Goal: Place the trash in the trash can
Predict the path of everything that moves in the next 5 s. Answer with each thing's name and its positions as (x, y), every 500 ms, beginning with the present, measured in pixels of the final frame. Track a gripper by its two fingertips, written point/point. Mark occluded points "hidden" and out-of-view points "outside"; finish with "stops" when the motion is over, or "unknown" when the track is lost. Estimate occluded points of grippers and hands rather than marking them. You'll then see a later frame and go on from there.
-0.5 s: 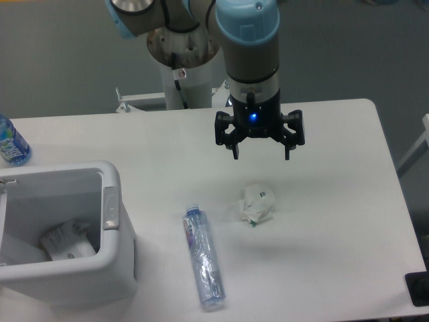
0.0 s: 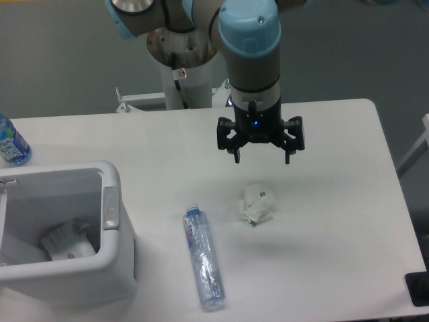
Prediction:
crumpled white wrapper: (257, 204) (257, 204) (257, 204) (256, 204) (254, 205) (249, 205) (246, 207) (241, 216) (197, 217) (61, 203) (84, 246)
gripper: (284, 159)/(239, 159) (281, 179)/(240, 182) (271, 197)/(236, 186) (268, 201)/(236, 189) (276, 201)/(244, 188) (269, 200)/(255, 195) (264, 198)/(263, 198) (257, 207)/(257, 207) (217, 209)/(217, 209) (86, 196)/(84, 196) (93, 193)/(36, 176)

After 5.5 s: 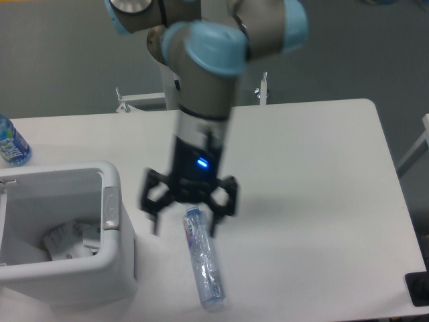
clear plastic bottle: (204, 258) (204, 258) (204, 258) (204, 258) (204, 258) (205, 259) (220, 254) (229, 247) (135, 239) (28, 232) (47, 252)
gripper: (214, 233)/(163, 231) (262, 268)/(221, 275) (254, 281)/(216, 289) (239, 284)/(202, 291) (233, 284)/(196, 291) (223, 285)/(206, 288) (236, 287)/(218, 290) (280, 273)/(255, 278) (155, 264)/(122, 263) (28, 260)/outside (68, 239)/outside

